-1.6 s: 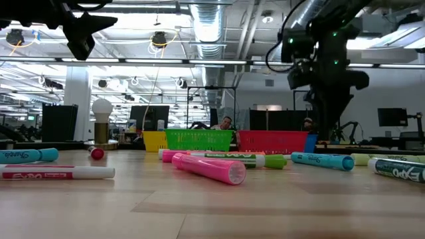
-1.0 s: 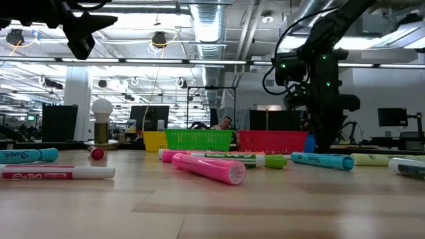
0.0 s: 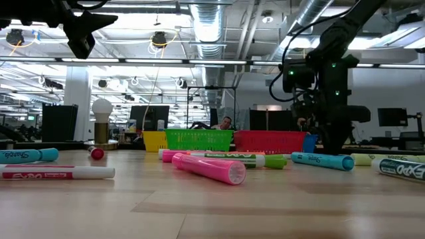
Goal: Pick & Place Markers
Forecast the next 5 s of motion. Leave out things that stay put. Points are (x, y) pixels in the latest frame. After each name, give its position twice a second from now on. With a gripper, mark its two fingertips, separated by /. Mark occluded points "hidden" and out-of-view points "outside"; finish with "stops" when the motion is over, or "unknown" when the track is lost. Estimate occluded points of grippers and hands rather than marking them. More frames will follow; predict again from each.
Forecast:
robot's left gripper: (119, 17)/outside (119, 17)/outside (119, 16)/outside (119, 15)/outside (120, 14)/outside (120, 13)/outside (120, 12)/outside (118, 6)/outside outside (35, 87)/(19, 59) (47, 99)/(33, 74)
robot's right gripper: (334, 161)/(333, 161) (335, 138)/(333, 138) (283, 97)/(283, 97) (289, 130)/(289, 130) (290, 132)/(290, 132) (288, 131)/(288, 132) (263, 72)/(263, 75) (287, 8)/(286, 14) (318, 15)/(318, 23) (324, 19)/(324, 26) (327, 33)/(328, 40)

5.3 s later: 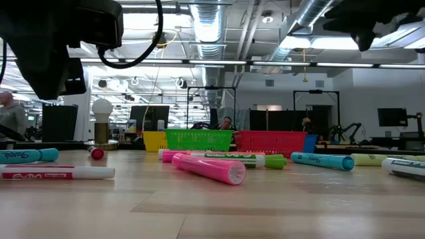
red Expo marker: (35, 173) (35, 173) (35, 173) (35, 173) (35, 173) (35, 173) (35, 173) (42, 172) (88, 146) (161, 38) (193, 12)
robot's left gripper: (51, 100)/(39, 76) (55, 108)/(47, 86) (29, 156)/(20, 141) (59, 145)/(51, 129) (70, 140)/(59, 126) (51, 195)/(34, 193) (59, 197)/(41, 197) (65, 195)/(60, 196) (111, 174)/(110, 174) (186, 39)/(187, 35) outside
robot's right gripper: (325, 20)/(323, 28) (328, 11)/(325, 19) (327, 24)/(324, 32) (327, 24)/(324, 33) (327, 25)/(324, 33) (327, 25)/(324, 33) (327, 25)/(324, 33) (327, 25)/(324, 33) (326, 25)/(324, 34) (324, 21)/(323, 29) (308, 10)/(306, 20)

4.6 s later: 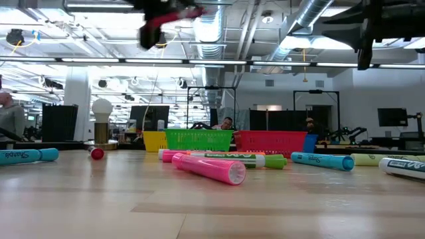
red Expo marker: (175, 17) (198, 11) (220, 5) (238, 1) (239, 4) (245, 20) (250, 36) (260, 73) (267, 110) hidden hidden
robot's left gripper: (201, 18)/(202, 13) (236, 2)/outside outside outside outside outside outside (183, 19)/outside (168, 44)/(173, 23) stops
robot's right gripper: (322, 25)/(321, 33) (301, 14)/(299, 24) outside/(259, 21) outside/(238, 18) outside/(238, 11) (239, 3)/(239, 4) (245, 32)/(246, 33) (258, 63)/(259, 63) (266, 112)/(266, 112) (270, 140)/(269, 140) (269, 142)/(268, 142)

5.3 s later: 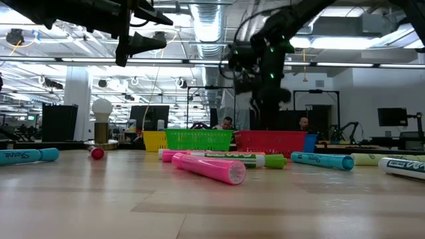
yellow highlighter: (394, 160) (394, 160) (394, 160) (394, 160) (394, 160) (394, 160) (394, 160) (394, 160) (382, 147) (318, 84) (254, 20)
robot's left gripper: (168, 45)/(173, 25) (169, 37)/(170, 14) (167, 28)/(164, 1) (166, 27)/(164, 0) (166, 28)/(164, 0) (166, 28)/(164, 1) (166, 28)/(164, 1) (166, 28)/(164, 1) (166, 28)/(164, 1) (166, 27)/outside (169, 22)/outside
robot's right gripper: (262, 134)/(260, 133) (252, 54)/(250, 59) outside (382, 36)/(375, 47) (378, 90)/(371, 95) (409, 126)/(395, 127) (421, 146)/(402, 145) (424, 161)/(407, 158) outside/(419, 169) (378, 142)/(377, 142) (260, 36)/(261, 39)

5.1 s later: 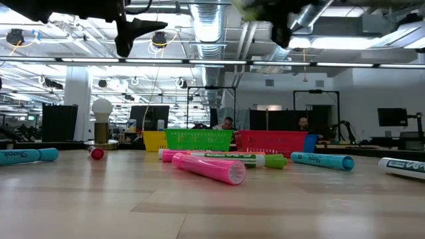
yellow highlighter: (242, 7) (202, 6) (180, 7) (174, 12) (173, 20) (173, 50) (177, 86) (176, 116) hidden hidden hidden
robot's left gripper: (169, 24)/outside (177, 19)/outside (181, 23)/outside (182, 11)/(182, 4) (181, 16)/(181, 10) (181, 45)/(182, 41) (184, 84)/(186, 83) (181, 119)/(183, 120) (178, 122)/(179, 124) (179, 132)/(179, 134) (179, 138)/(180, 139)
robot's right gripper: (248, 20)/(248, 23) (200, 5)/(200, 10) (175, 3)/(175, 8) (176, 9)/(176, 14) (187, 11)/(186, 28) (216, 20)/(213, 33) (240, 38)/(238, 48) (244, 39)/(241, 49) stops

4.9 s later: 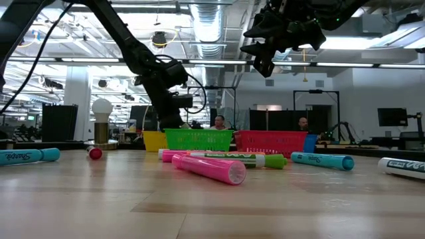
teal Sharpie highlighter: (19, 157) (19, 157) (19, 157) (19, 157) (19, 157) (19, 157) (14, 157) (22, 145) (48, 122) (124, 76) (153, 67)
robot's left gripper: (180, 138)/(180, 139) (180, 137)/(180, 140) (180, 97)/(184, 99) (155, 64)/(161, 57) (81, 106)/(94, 99) (27, 126)/(46, 121) outside/(17, 165) outside/(9, 170) (42, 129)/(50, 127) (136, 76)/(140, 73) (162, 65)/(164, 63)

